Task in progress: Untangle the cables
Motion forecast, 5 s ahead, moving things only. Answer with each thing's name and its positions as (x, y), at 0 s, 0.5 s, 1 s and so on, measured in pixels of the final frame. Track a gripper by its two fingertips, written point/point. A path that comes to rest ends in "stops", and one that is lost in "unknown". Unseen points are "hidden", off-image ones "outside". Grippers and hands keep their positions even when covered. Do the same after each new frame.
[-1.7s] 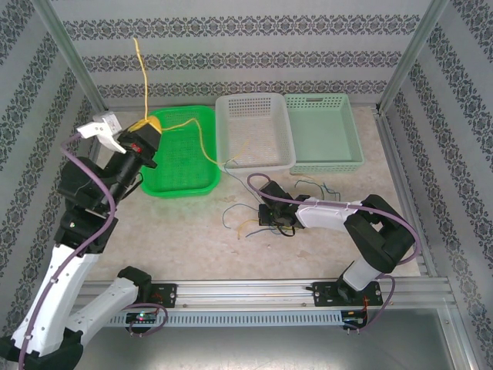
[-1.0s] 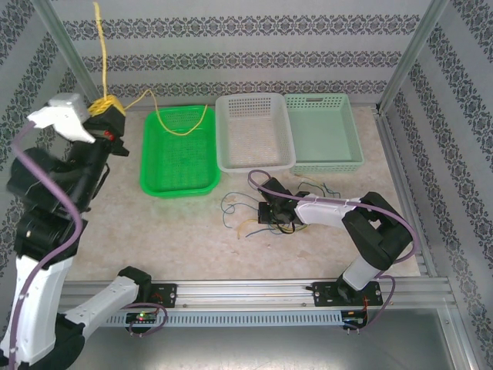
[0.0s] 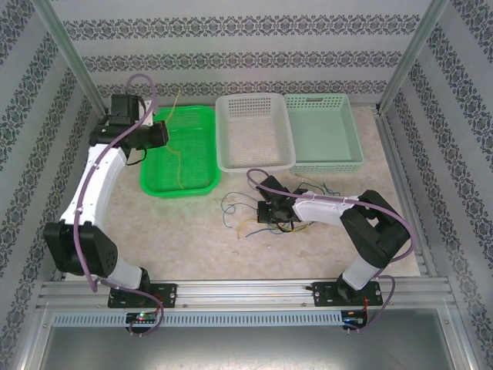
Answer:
yellow cable: (174, 148) (175, 154) (175, 160) stops
yellow cable: (273, 223) (273, 222) (273, 219) (273, 217) (273, 217) (275, 216) (280, 214) (278, 210) (277, 206) stops
yellow cable: (297, 200) (297, 200) (297, 200) (297, 200) (297, 200) (296, 200) (293, 201) (283, 204) (279, 205) stops
robot's left gripper: (165, 135)/(165, 135) (166, 148)/(178, 146) (151, 144)/(178, 139) (153, 153)/(180, 150) (152, 157)/(179, 151) (172, 169)/(197, 164) (174, 167)/(199, 163) (216, 176)/(237, 178) (243, 182)/(259, 179) (252, 186)/(266, 176) (261, 187)/(272, 174)
robot's right gripper: (264, 216)/(265, 217) (259, 216)/(265, 216) (255, 208)/(267, 207) (259, 203)/(272, 202) (267, 203)/(280, 202) (264, 211)/(276, 210) (267, 206)/(267, 206) (270, 193)/(270, 193) (272, 198)/(272, 198) (275, 193)/(275, 193) (271, 193)/(271, 193)

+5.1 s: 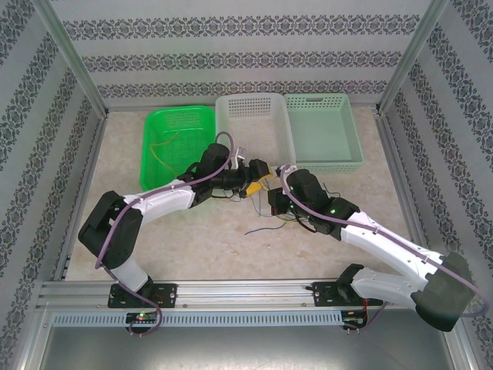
yellow cable: (277, 203) (276, 203) (274, 202) (272, 201) (266, 196) (250, 179) (226, 156) (187, 142) (181, 149) (176, 153) (175, 156)
yellow cable: (279, 205) (279, 205) (278, 206) (277, 206) (275, 207) (272, 207) stops
robot's left gripper: (261, 186)/(272, 174) (268, 176)/(268, 176) (264, 176)/(264, 176) (263, 174)/(263, 174) (261, 169)/(261, 169) (245, 151)/(245, 151) (216, 114)/(216, 113) (176, 85)/(176, 85) (166, 96)/(166, 96) (173, 117)/(173, 117) (173, 141)/(183, 138)
robot's right gripper: (270, 194)/(270, 194) (272, 199)/(275, 198) (276, 201)/(292, 200) (267, 203)/(282, 203) (271, 212)/(274, 212) (281, 215)/(283, 216) (287, 220)/(291, 220) (288, 220)/(292, 220) (288, 219)/(292, 220) (288, 219)/(292, 220) (287, 211)/(295, 212)

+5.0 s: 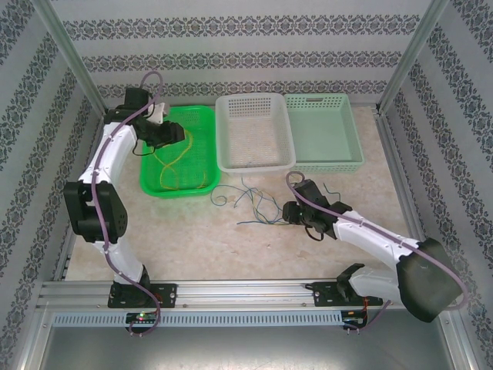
yellow cable: (270, 210) (270, 210) (270, 210) (270, 210) (270, 210) (270, 210) (267, 205) (262, 198) (261, 196) stops
robot's left gripper: (174, 141)/(183, 138) (167, 146)/(194, 144) (224, 187)/(242, 187) (251, 196)/(260, 194) (253, 198)/(259, 197) (260, 199)/(261, 199) (255, 186)/(256, 186) (248, 171)/(248, 171) (247, 167)/(247, 167) (252, 174)/(252, 174) (258, 171)/(258, 171)
robot's right gripper: (287, 211)/(295, 212) (288, 206)/(299, 208) (288, 205)/(301, 207) (288, 205)/(300, 207) (288, 206)/(301, 208) (288, 206)/(301, 209) (293, 217)/(308, 221) (295, 217)/(309, 222) (295, 216)/(310, 220) (271, 207)/(292, 204) (255, 214)/(274, 203)

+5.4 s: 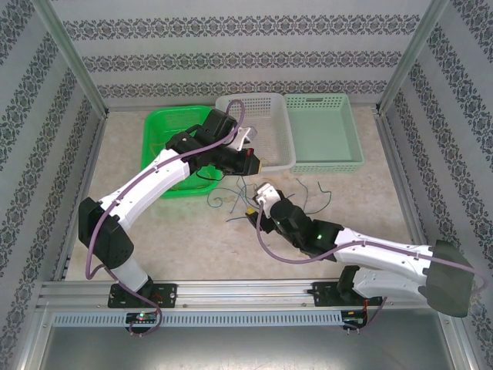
yellow cable: (260, 193) (260, 192) (260, 187) (255, 174) (249, 163) (247, 166) (246, 167) (247, 166) (249, 165) (250, 155) (229, 125)
green cable: (281, 199) (281, 199) (281, 201) (276, 204) (266, 206) (262, 208) (259, 207) (256, 205) (256, 203) (270, 201) (278, 202)
green cable: (297, 203) (297, 203) (298, 203) (296, 200) (292, 197) (292, 195) (290, 194) (290, 194) (291, 194) stops
blue cable: (240, 201) (240, 201) (242, 203) (246, 207) (250, 208) stops
blue cable: (272, 207) (272, 207) (273, 208) (279, 210) (284, 211) (282, 210) stops
robot's left gripper: (260, 171)/(260, 171) (266, 167)/(266, 167) (263, 159)/(263, 159) (251, 134)/(251, 134) (236, 122)/(236, 122) (234, 134)/(234, 134) (236, 137)/(236, 137) (236, 137)/(236, 137) (240, 135)/(240, 135) (237, 127)/(237, 127) (199, 97)/(199, 97)
robot's right gripper: (250, 208)/(266, 196) (245, 200)/(253, 193) (259, 206)/(264, 203) (278, 220)/(284, 218) (287, 219)/(292, 218) (279, 213)/(296, 212) (281, 198)/(299, 195) (268, 202)/(283, 200) (263, 195)/(271, 194) (275, 200)/(276, 200) (290, 210)/(291, 210)

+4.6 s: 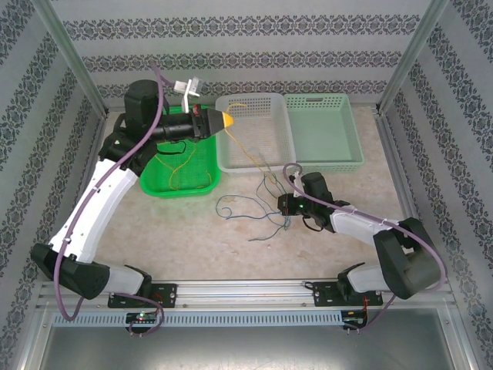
yellow cable: (250, 151) (223, 119) (194, 127) (184, 134) (178, 140) (177, 143) (175, 152) (173, 163) stops
green cable: (273, 200) (279, 202) (267, 211) (267, 214) (267, 216) (267, 217) (264, 219) stops
robot's left gripper: (232, 121)/(232, 121) (196, 96)/(196, 96) (182, 99)/(183, 99) (171, 107)/(171, 107) (171, 120)/(171, 120) (170, 131)/(170, 131) (168, 158)/(169, 158) (156, 169)/(179, 163) (183, 173)/(205, 175) (241, 221)/(253, 237) (257, 244)/(263, 264)
robot's right gripper: (279, 202)/(280, 202) (290, 210)/(291, 210) (277, 213)/(278, 213) (277, 219)/(278, 219) (277, 221)/(278, 221) (277, 221)/(278, 221) (278, 224)/(279, 224) (274, 219)/(279, 219) (278, 216)/(285, 216) (290, 206)/(298, 207) (290, 208)/(298, 209)

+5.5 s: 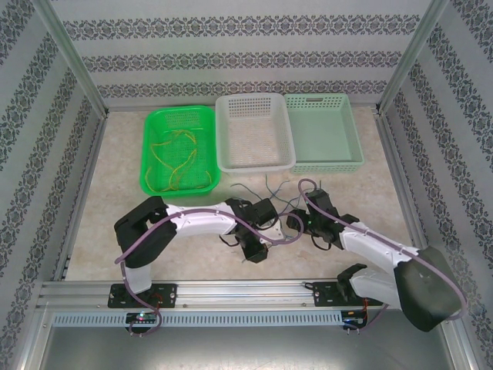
green cable: (261, 220) (255, 211) (247, 178) (237, 130) (238, 109) (253, 115) (254, 129) (253, 140) (256, 141) stops
green cable: (294, 196) (295, 196) (295, 196) (295, 196) (294, 197) (294, 197) (294, 197) (294, 197) (294, 197) (290, 201) (282, 210)
robot's left gripper: (260, 257)/(261, 259) (268, 240)/(268, 241) (244, 188)/(244, 188) (246, 154)/(246, 154) (244, 143)/(244, 144) (260, 125)/(260, 125) (260, 143)/(261, 143) (252, 157)/(256, 162) (243, 142)/(261, 159) (240, 143)/(259, 159) (235, 155)/(254, 169)
robot's right gripper: (291, 219)/(301, 222) (298, 222)/(300, 223) (299, 222)/(299, 222) (299, 222)/(299, 222) (288, 210)/(303, 215) (292, 208)/(307, 213) (304, 211)/(319, 218) (314, 214)/(328, 223) (311, 207)/(324, 216) (315, 207)/(322, 212) (322, 209)/(322, 210)

